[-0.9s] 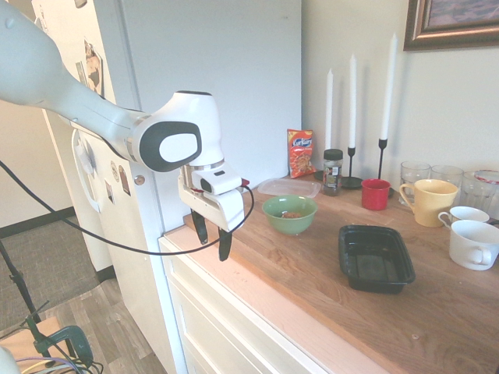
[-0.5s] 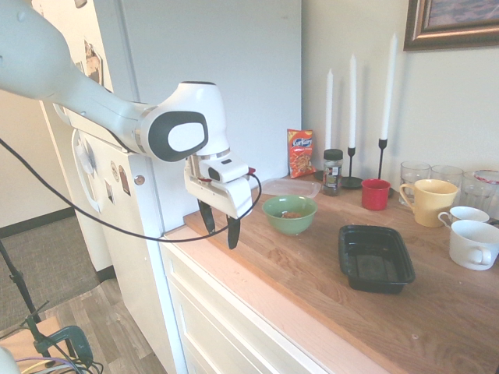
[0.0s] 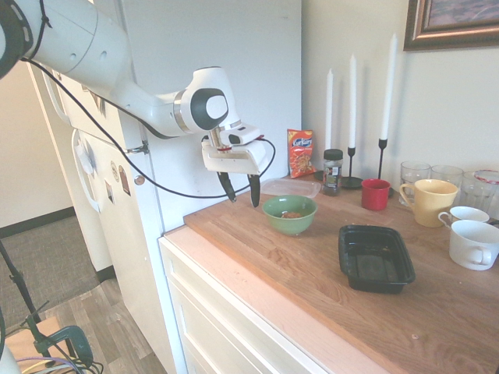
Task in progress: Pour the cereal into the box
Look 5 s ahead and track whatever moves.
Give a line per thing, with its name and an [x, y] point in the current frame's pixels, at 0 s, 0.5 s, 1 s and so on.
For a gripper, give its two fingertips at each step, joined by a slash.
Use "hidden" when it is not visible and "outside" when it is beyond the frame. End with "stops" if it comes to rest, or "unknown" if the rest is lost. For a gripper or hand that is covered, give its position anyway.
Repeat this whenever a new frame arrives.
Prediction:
green bowl: [289, 214] [289, 214] [289, 214] [289, 214] [292, 215] [297, 216] [297, 208] [304, 187] [323, 187] [340, 195] [344, 200]
brown cereal pieces: [291, 218] [291, 218] [291, 218] [291, 218] [292, 220] [296, 221] [296, 214] [301, 195] [319, 197] [339, 206] [348, 220]
robot gripper: [233, 201]/[256, 206] [265, 199]/[286, 203] [270, 210]/[293, 215] [272, 213]/[293, 217] [275, 213]/[287, 218] [279, 214]/[285, 217] [275, 203]/[280, 206] [280, 180]/[284, 183] [298, 176]/[303, 179] [317, 176]/[321, 180] [324, 175]/[327, 179]

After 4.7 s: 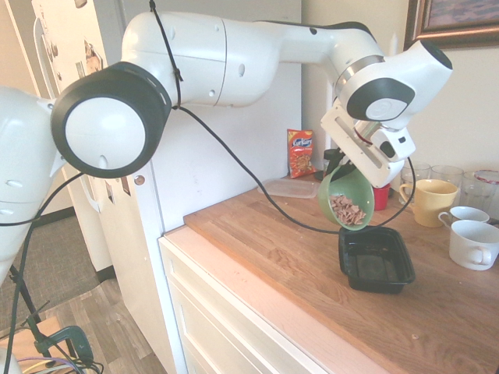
green bowl: [346, 199] [343, 200] [341, 202] [344, 205] [346, 207] [347, 201] [335, 187] [314, 194] [298, 200] [292, 211] [292, 211]
brown cereal pieces: [346, 210] [350, 226] [354, 240] [359, 250] [365, 260] stops
robot gripper: [324, 176]/[327, 180] [324, 174]/[327, 178] [325, 173]/[327, 177] [330, 176]/[331, 179] [334, 178]/[335, 182] [330, 177]/[332, 181] [310, 176]/[314, 180] [289, 191]/[295, 193] [277, 201]/[283, 202] [271, 212]/[277, 212] [270, 211]/[277, 211]

